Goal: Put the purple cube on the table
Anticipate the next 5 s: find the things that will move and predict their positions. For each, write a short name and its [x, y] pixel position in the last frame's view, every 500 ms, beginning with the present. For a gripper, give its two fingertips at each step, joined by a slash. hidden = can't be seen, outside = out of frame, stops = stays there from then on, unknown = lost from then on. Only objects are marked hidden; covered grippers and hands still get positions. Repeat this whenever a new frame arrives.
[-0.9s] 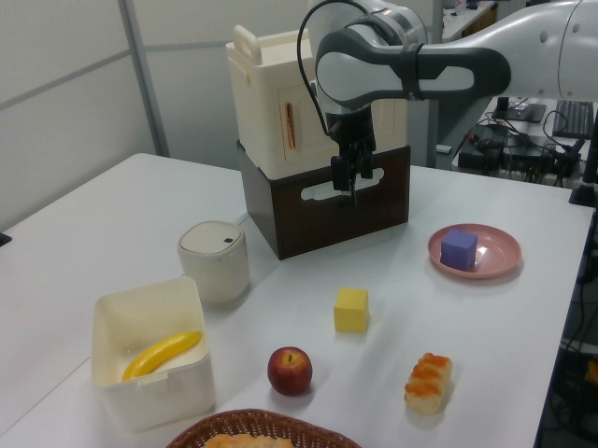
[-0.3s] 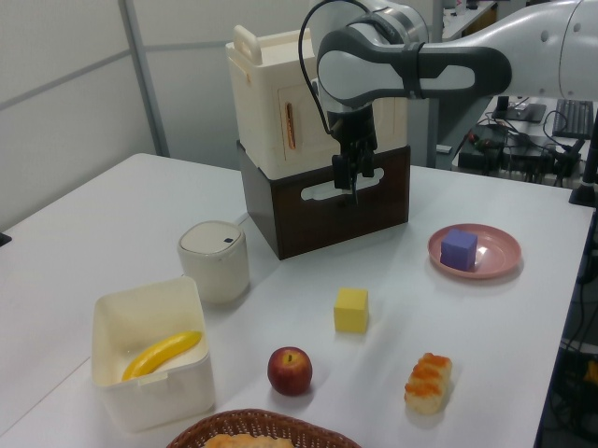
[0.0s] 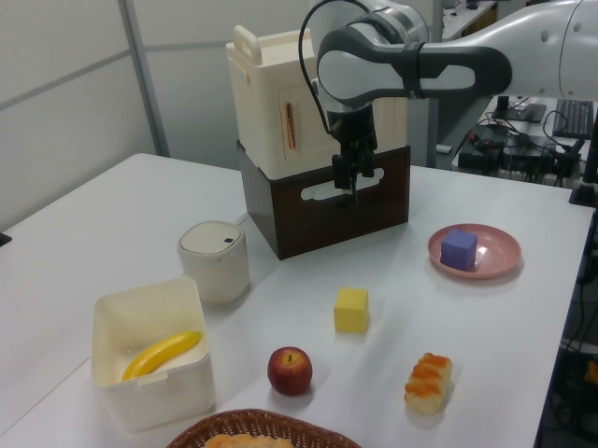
purple cube: [459, 250] [459, 250] [459, 250] [459, 250] [459, 250] [459, 250] [459, 250] [459, 250] [460, 251] [457, 249] [435, 233]
gripper: [368, 177]/[352, 202] [368, 178]/[352, 202] [368, 178]/[352, 202] [368, 175]/[352, 199] [393, 161]/[374, 183] [429, 158]/[411, 179] [455, 177]/[439, 198] [468, 207]/[452, 228] [462, 231]/[447, 253] [454, 234]/[446, 247] [432, 218]/[424, 230]

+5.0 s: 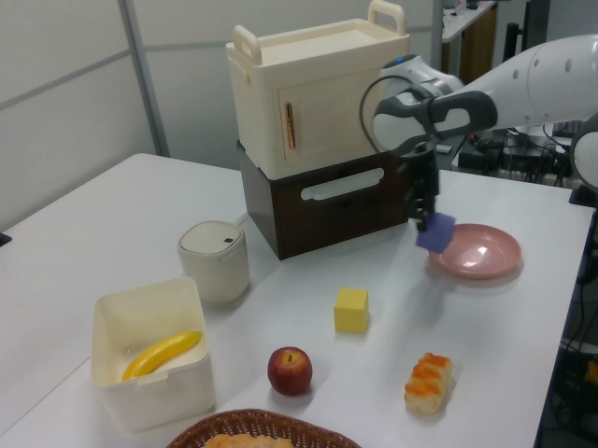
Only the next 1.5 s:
purple cube: [435, 232] [389, 273] [355, 288] [348, 289]
gripper: [433, 218]/[425, 229] [386, 243]/[373, 256] [366, 228]/[346, 249] [338, 192]/[319, 216]

